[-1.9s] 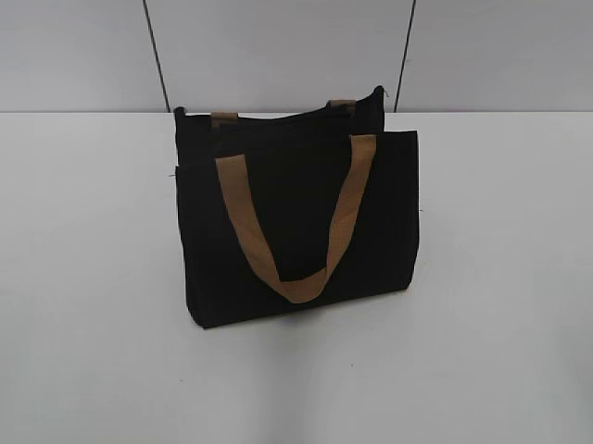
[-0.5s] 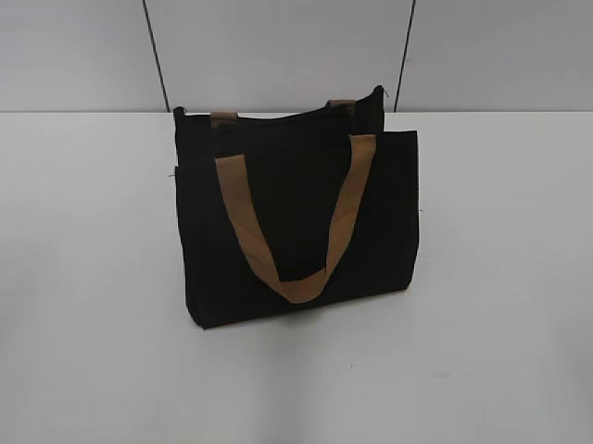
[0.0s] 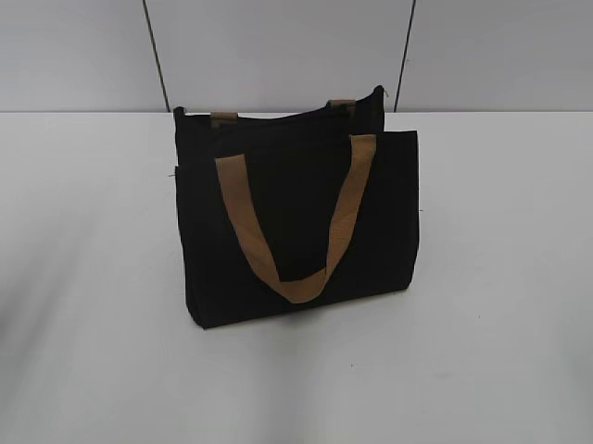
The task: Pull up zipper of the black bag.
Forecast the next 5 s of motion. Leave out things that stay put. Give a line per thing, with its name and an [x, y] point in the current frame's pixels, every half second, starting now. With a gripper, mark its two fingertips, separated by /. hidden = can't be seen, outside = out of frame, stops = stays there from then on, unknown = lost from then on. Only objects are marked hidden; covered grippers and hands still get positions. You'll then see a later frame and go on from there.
metal zipper pull with ring: hidden hidden hidden hidden hidden hidden hidden [165, 127] [189, 129] stops
robot's left gripper: outside [39, 141]/[69, 149] [144, 220]/[167, 232] [161, 236]/[188, 253] [180, 227]/[205, 243] [196, 226]/[214, 238] [201, 224]/[202, 225] [147, 135]/[149, 136] [132, 108]/[134, 109] [132, 104]/[133, 105] [132, 113]/[134, 113]

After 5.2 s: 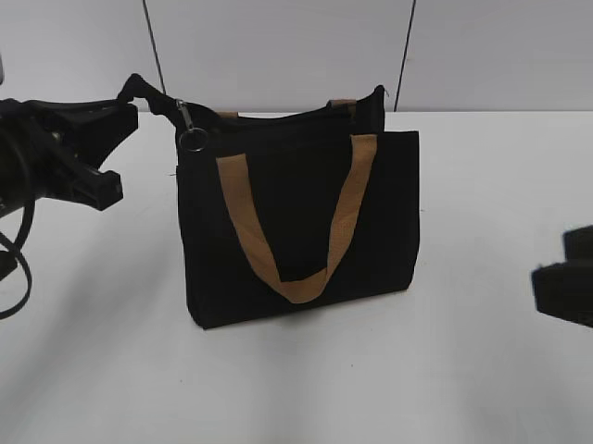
metal zipper pull with ring: [191, 129] [191, 129] [191, 129] [190, 129] [189, 129] [188, 129] [190, 129] [186, 126] [182, 135] [223, 126] [294, 105]
robot's left gripper: [133, 113]/[134, 113] [133, 112]/[134, 113] [133, 112]/[134, 113] [133, 112]/[134, 113] [133, 112]/[134, 113] [133, 112]/[134, 113] [133, 112]/[134, 113] [131, 148]/[133, 148] [112, 176]/[113, 177] [111, 181]/[113, 181] [111, 185]/[112, 185]
robot's right gripper: [551, 291]/[579, 253] [350, 174]/[367, 137] [220, 129]/[239, 99] [206, 148]/[221, 130] [191, 133]/[205, 118] [195, 144]/[205, 133] [200, 141]/[200, 140] [207, 131]/[207, 131] [208, 129]/[208, 129] [248, 124]/[248, 124] [321, 102]/[321, 102]

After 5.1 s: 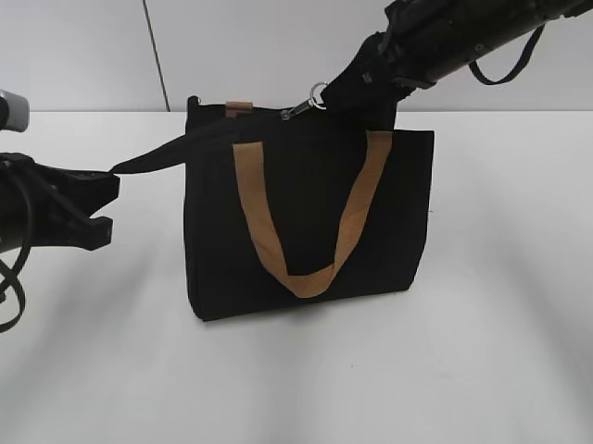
metal zipper pull with ring: [306, 102] [368, 99] [369, 110] [357, 122] stops
robot's left gripper: [112, 184]/[113, 184] [112, 183]/[113, 184] [96, 208]/[102, 209] [74, 221]/[110, 223] outside/[7, 251] outside outside stops
robot's right gripper: [332, 97]/[332, 97] [404, 92]/[404, 92] [400, 81]/[416, 78] [410, 76]/[436, 74] [429, 154]/[457, 143] [553, 254]/[588, 223] outside outside stops

